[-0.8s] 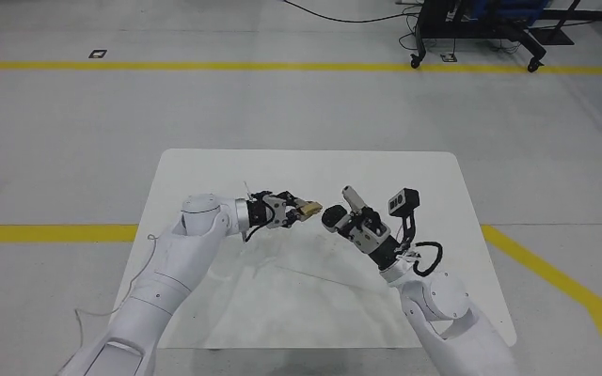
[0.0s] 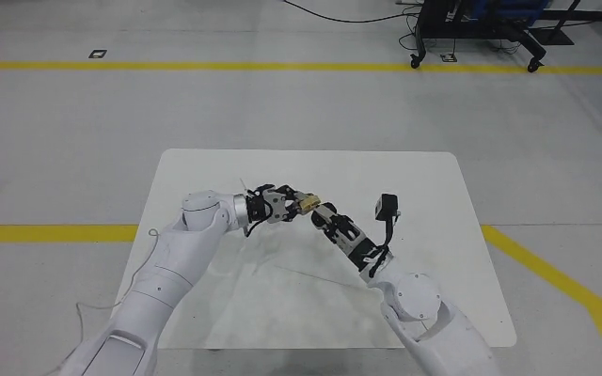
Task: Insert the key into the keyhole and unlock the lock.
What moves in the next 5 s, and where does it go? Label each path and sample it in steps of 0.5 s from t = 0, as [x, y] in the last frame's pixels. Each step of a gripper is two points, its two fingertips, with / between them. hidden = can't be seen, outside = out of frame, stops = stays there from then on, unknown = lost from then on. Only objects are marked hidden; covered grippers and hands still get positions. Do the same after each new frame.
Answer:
brass padlock: [306, 202] [307, 201] [308, 200] [309, 199] [311, 198] [315, 194] [317, 188] [317, 193] [321, 216] [326, 238] [326, 243]
small silver key: [319, 208] [317, 208] [316, 208] [316, 208] [321, 204] [329, 198] [331, 197] [331, 203] [332, 228] [333, 253] [331, 258]
robot's left gripper: [316, 197]/[316, 197] [313, 186]/[313, 185] [317, 191]/[317, 191] [319, 194]/[319, 194] [319, 194]/[319, 193] [318, 195]/[318, 195] [315, 191]/[315, 191] [316, 190]/[316, 190] [316, 192]/[316, 191] [329, 232]/[329, 232] [311, 249]/[329, 241]
robot's right gripper: [316, 205]/[316, 206] [322, 205]/[310, 222] [315, 204]/[302, 223] [311, 207]/[311, 207] [318, 202]/[317, 202] [327, 194]/[326, 195] [330, 192]/[330, 193] [337, 187]/[322, 203] [411, 163]/[363, 201] [428, 159]/[383, 196] [428, 159]/[383, 196]

